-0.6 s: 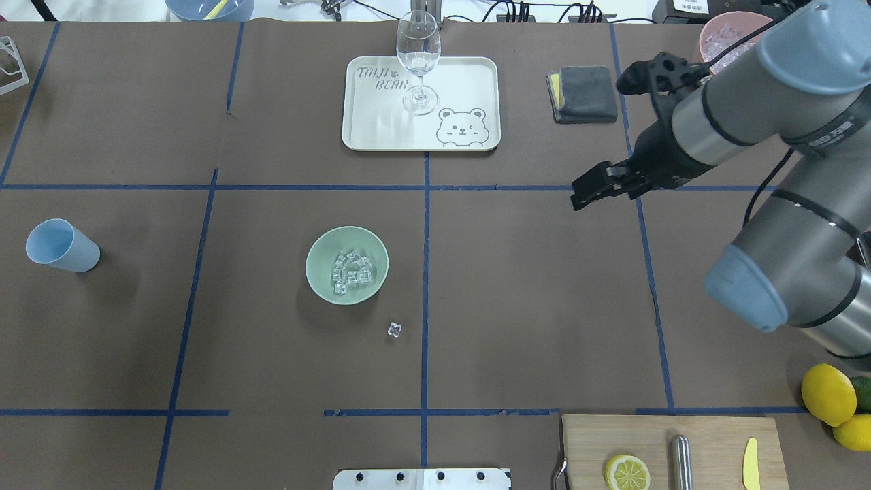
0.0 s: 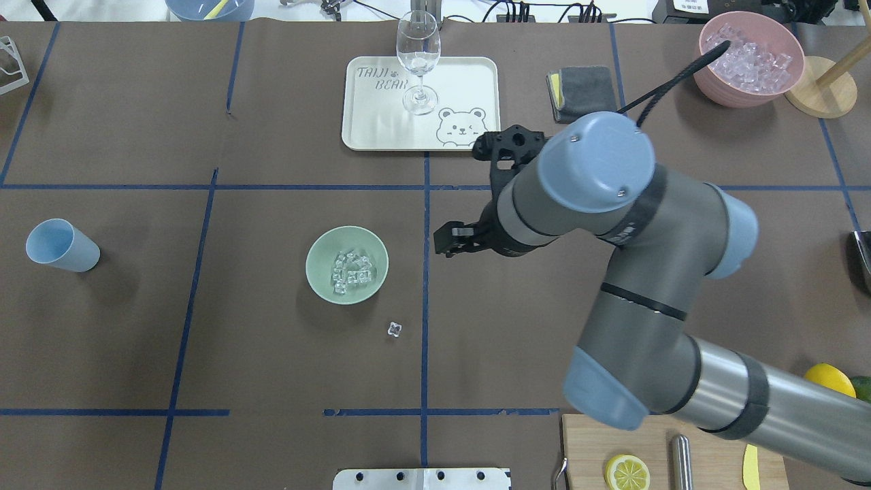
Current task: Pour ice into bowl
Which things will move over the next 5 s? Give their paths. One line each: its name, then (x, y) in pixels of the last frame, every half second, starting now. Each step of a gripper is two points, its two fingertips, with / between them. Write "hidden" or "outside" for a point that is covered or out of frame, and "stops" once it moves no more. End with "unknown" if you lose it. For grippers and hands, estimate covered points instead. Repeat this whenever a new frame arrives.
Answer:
green bowl with ice cubes: (347, 265) (347, 265) (347, 265) (343, 265) (339, 261) (363, 247) (445, 214) (584, 199) (651, 214) (705, 234) (724, 242)
robot's right gripper: (450, 250)/(507, 246) (367, 249)/(422, 248) (357, 255)/(404, 253) (374, 259)/(389, 258) (379, 258)/(381, 258) (400, 246)/(402, 246) (480, 212)/(482, 212) (620, 187)/(622, 187) (727, 212)/(729, 211) (753, 228)/(755, 227) (753, 230)/(756, 229)

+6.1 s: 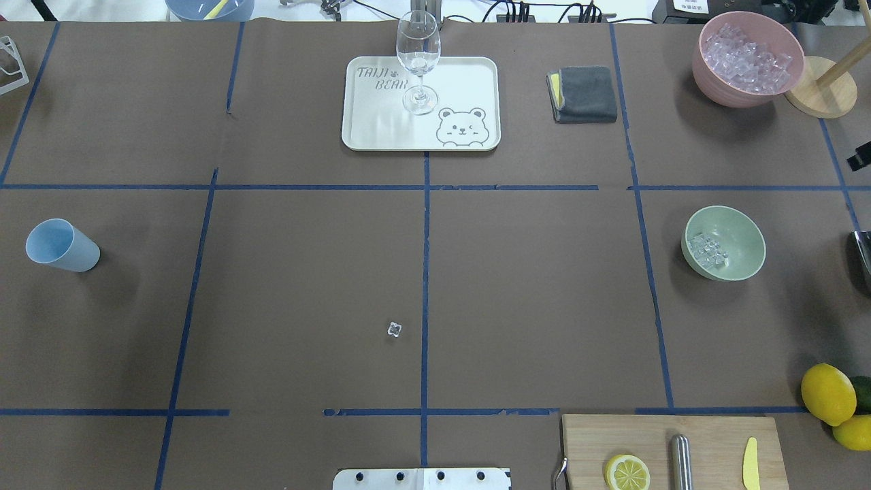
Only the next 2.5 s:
robot's right gripper: (854, 167)/outside outside outside outside stops

